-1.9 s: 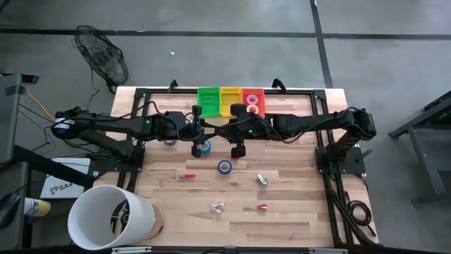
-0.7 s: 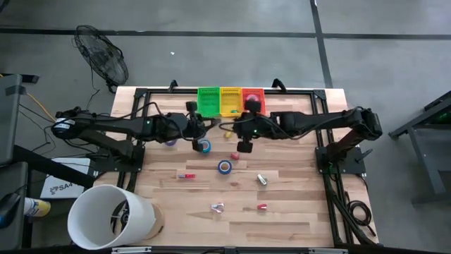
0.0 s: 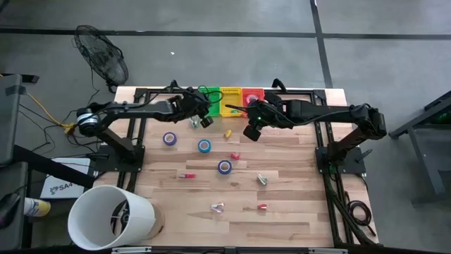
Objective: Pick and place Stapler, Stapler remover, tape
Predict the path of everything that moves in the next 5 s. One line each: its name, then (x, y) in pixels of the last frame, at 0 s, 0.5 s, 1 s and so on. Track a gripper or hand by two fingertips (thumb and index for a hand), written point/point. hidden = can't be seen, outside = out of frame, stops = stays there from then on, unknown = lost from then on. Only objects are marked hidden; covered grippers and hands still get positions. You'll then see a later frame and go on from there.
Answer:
robot's left gripper: (207, 102)/(209, 105) (204, 102)/(207, 104) (203, 100)/(209, 106) (204, 100)/(210, 107) (203, 98)/(212, 108) (208, 94)/(214, 107) (202, 92)/(206, 107) (197, 94)/(201, 109) stops
robot's right gripper: (248, 117)/(252, 112) (249, 118)/(252, 113) (249, 119)/(252, 114) (249, 121)/(252, 116) (248, 121)/(251, 116) (237, 141)/(238, 135) (232, 158)/(232, 152) (229, 167)/(228, 161) (232, 176)/(229, 171) (228, 175)/(226, 170) (227, 174)/(226, 171)

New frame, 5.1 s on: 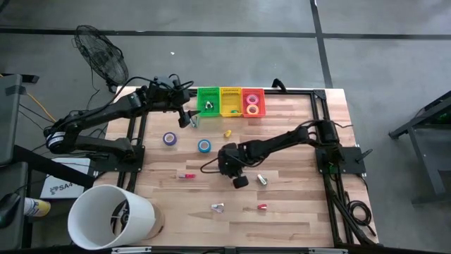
dark blue tape roll: hidden hidden (241, 129) (250, 110) hidden (252, 107) (252, 106) (252, 108) (253, 109) stops
robot's right gripper: (227, 173)/(227, 171) (228, 162)/(228, 161) (239, 131)/(240, 130) (247, 111)/(248, 110) (254, 113)/(254, 112) (253, 112)/(253, 111) (250, 111)/(250, 109) (250, 113)/(250, 112) (251, 114)/(252, 112) (253, 116)/(254, 111) (252, 116)/(255, 107)

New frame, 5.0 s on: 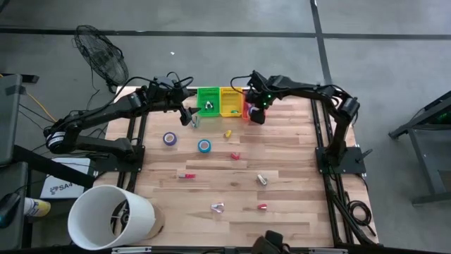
light blue tape roll: (204, 146) (204, 146) (204, 146) (204, 146) (204, 146) (204, 146) (208, 137) (220, 115) (231, 96) stops
robot's left gripper: (194, 95)/(200, 108) (195, 95)/(200, 109) (208, 117)/(207, 132) (207, 135)/(201, 149) (204, 144)/(197, 156) (202, 146)/(198, 153) (201, 147)/(201, 148) (228, 124)/(227, 126) (231, 100)/(230, 102) stops
robot's right gripper: (252, 116)/(255, 107) (256, 112)/(261, 103) (263, 111)/(270, 103) (264, 112)/(270, 104) (263, 114)/(269, 105) (263, 113)/(269, 104) (262, 113)/(268, 104) (244, 114)/(247, 103) (240, 97)/(244, 82) (233, 95)/(237, 79) (240, 98)/(244, 81)

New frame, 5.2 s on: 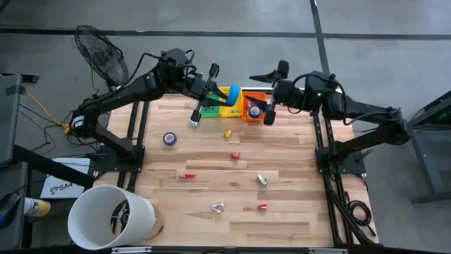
light blue tape roll: (233, 95) (233, 95) (232, 98) (232, 98) (234, 98) (244, 92) (253, 86) hidden hidden (256, 99) (255, 102)
robot's left gripper: (232, 102)/(231, 104) (232, 102)/(231, 104) (231, 106)/(230, 108) (231, 106)/(230, 108) (234, 99)/(232, 106) (220, 79)/(219, 95) (211, 73)/(211, 89) stops
robot's right gripper: (243, 96)/(248, 79) (233, 98)/(237, 81) (233, 93)/(237, 80) (234, 91)/(235, 87) (234, 91)/(235, 89) (244, 88)/(245, 87) (256, 78)/(257, 78) (259, 93)/(260, 92) (259, 91)/(260, 91) (257, 95)/(258, 94) (257, 99)/(258, 99)

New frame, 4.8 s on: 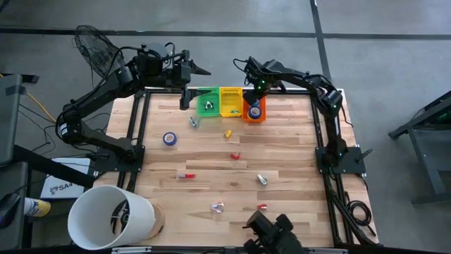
purple tape roll: (170, 139) (170, 139) (170, 139) (170, 139) (170, 139) (170, 139) (170, 139) (170, 139) (170, 139) (170, 139) (198, 128)
robot's left gripper: (210, 75)/(210, 91) (210, 75)/(210, 91) (210, 75)/(210, 91) (199, 83)/(201, 97) (188, 104)/(191, 115) (181, 122)/(185, 132) (167, 135)/(174, 143) (167, 139)/(174, 147) (170, 138)/(176, 146) (171, 144)/(173, 147) (199, 133)/(199, 134)
robot's right gripper: (257, 99)/(258, 98) (258, 101)/(259, 100) (257, 103)/(261, 100) (255, 96)/(260, 93) (257, 80)/(262, 76) (265, 74)/(269, 69) (266, 76)/(270, 70) (266, 77)/(270, 71) (266, 76)/(270, 71) (264, 79)/(268, 74) (257, 89)/(260, 83)

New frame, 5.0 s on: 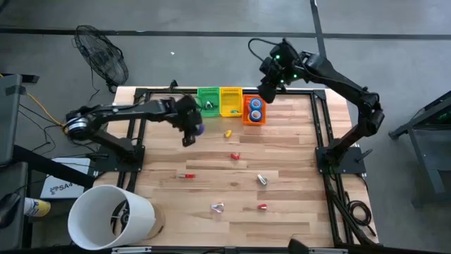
purple tape roll: (198, 128) (210, 104) (209, 103) (209, 102) (209, 102) (216, 99) (237, 88) hidden hidden (225, 98) (236, 101)
human hand: outside outside outside outside outside outside outside outside (265, 253)/(268, 245) outside (276, 253)/(279, 250)
robot's left gripper: (199, 133)/(199, 134) (212, 110)/(212, 112) (211, 108)/(210, 110) (210, 109)/(210, 111) (210, 109)/(209, 113) (213, 105)/(212, 109) (213, 97)/(211, 112) stops
robot's right gripper: (257, 89)/(260, 83) (230, 97)/(231, 89) (217, 99)/(218, 89) (209, 99)/(211, 90) (211, 94)/(212, 92) (221, 90)/(222, 88) (239, 84)/(240, 83) (250, 83)/(250, 82) (240, 81)/(240, 79) (226, 83)/(226, 82) (237, 98)/(237, 97)

